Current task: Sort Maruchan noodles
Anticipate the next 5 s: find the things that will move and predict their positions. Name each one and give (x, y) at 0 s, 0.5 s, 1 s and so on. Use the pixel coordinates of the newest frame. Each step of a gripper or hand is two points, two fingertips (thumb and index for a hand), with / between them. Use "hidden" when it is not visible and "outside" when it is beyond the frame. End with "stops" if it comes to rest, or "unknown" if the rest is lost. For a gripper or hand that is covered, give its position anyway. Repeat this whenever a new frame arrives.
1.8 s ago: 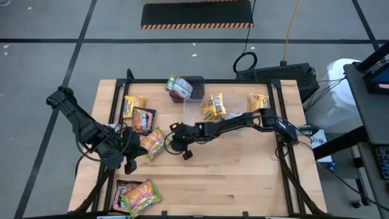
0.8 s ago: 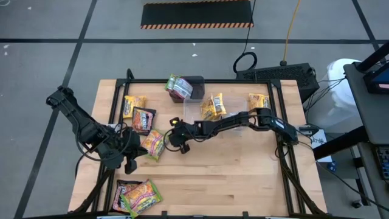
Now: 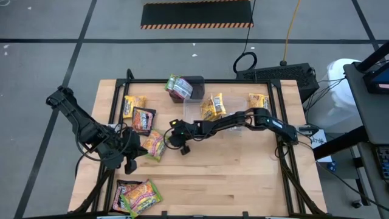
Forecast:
green noodle packet: (153, 145) (153, 146) (154, 146) (154, 147) (156, 148) (158, 148) (168, 142) (170, 133) (172, 116) (185, 86) (194, 73)
robot's right gripper: (170, 141)/(169, 139) (168, 140)/(167, 138) (168, 137)/(168, 137) (169, 142)/(169, 142) (169, 141)/(169, 141) (170, 140)/(170, 140) (169, 135)/(169, 135) (170, 127)/(170, 127) (172, 110)/(172, 110) (185, 80)/(185, 80) (196, 61)/(196, 61)

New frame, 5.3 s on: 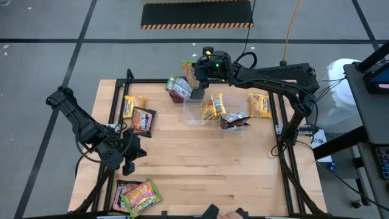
green noodle packet: (192, 75) (194, 73) (196, 74) (194, 78) (194, 81) (194, 84) stops
human hand: (218, 215)/(237, 213) (216, 199)/(235, 200) (213, 193)/(233, 197) (209, 201)/(229, 203) (206, 206)/(225, 207) (203, 210)/(223, 210) (203, 211)/(223, 211) (203, 212)/(223, 212) (202, 212)/(221, 212) outside outside
robot's left gripper: (147, 154)/(147, 155) (147, 154)/(147, 155) (147, 154)/(147, 155) (147, 154)/(147, 156) (147, 154)/(147, 155) (147, 154)/(147, 155) (147, 154)/(147, 156) (147, 154)/(147, 155) (147, 154)/(147, 156) (145, 157)/(145, 158) (137, 168)/(137, 169)
robot's right gripper: (193, 63)/(193, 63) (194, 63)/(194, 63) (194, 65)/(194, 65) (190, 71)/(190, 71) (190, 77)/(190, 77) (186, 83)/(186, 83) (188, 87)/(188, 87) (189, 89)/(189, 89) (184, 88)/(184, 85) (192, 104)/(191, 102) (209, 122)/(208, 120)

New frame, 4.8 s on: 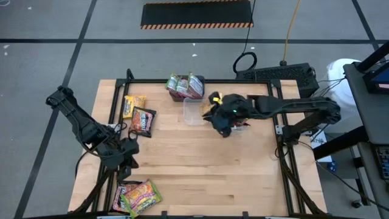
robot's left gripper: (139, 166)/(139, 167) (138, 164)/(138, 166) (136, 158)/(138, 163) (139, 148)/(140, 153) (142, 144)/(146, 148) (147, 140)/(152, 141) (145, 132)/(150, 132) (147, 130)/(152, 131) (146, 128)/(150, 129) stops
robot's right gripper: (203, 117)/(202, 116) (215, 121)/(215, 119) stops

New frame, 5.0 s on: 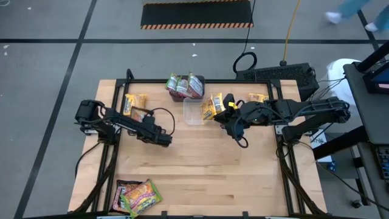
black noodle packet: (141, 119) (143, 118) (144, 121) (149, 122) (150, 123) (149, 124) (152, 130) (157, 136) (162, 139) (167, 139) (168, 139)
robot's left gripper: (147, 130)/(148, 130) (148, 130)/(148, 131) (151, 129)/(151, 129) (152, 128)/(152, 128) (150, 126)/(150, 126) (148, 126)/(148, 126) (147, 128)/(147, 128) (152, 136)/(152, 136) (158, 138)/(158, 138) (164, 140)/(164, 140) (164, 140)/(164, 140)
robot's right gripper: (215, 119)/(214, 117) (215, 119)/(214, 117) (215, 119)/(214, 117) (215, 119)/(214, 117) (210, 127)/(210, 125) (199, 129)/(198, 127) (186, 128)/(186, 127) (180, 127)/(179, 124) (180, 132)/(178, 129) (180, 134)/(178, 131) (179, 131)/(179, 131)

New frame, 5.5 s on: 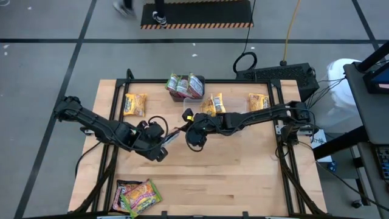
black noodle packet: (168, 138) (172, 135) (176, 132) (182, 124) (202, 107) (229, 95) (240, 93) (240, 93) (239, 99) (239, 106) (239, 109)
robot's right gripper: (180, 128)/(180, 128) (184, 125)/(184, 125) (185, 125)/(185, 125) (189, 117)/(189, 117) (207, 94)/(207, 94) (230, 82)/(230, 82) (239, 79)/(239, 79) (244, 79)/(244, 79) (244, 88)/(244, 88) (243, 91)/(243, 91) (241, 94)/(241, 94)

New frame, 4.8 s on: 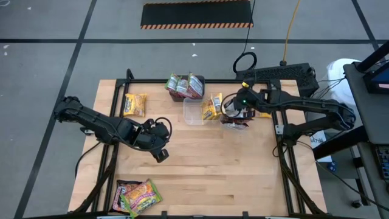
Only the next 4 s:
robot's left gripper: (168, 139)/(169, 141) (168, 139)/(169, 141) (171, 135)/(171, 136) (187, 112)/(188, 114) (214, 105)/(214, 107) (229, 101)/(229, 103) (235, 98)/(235, 99) stops

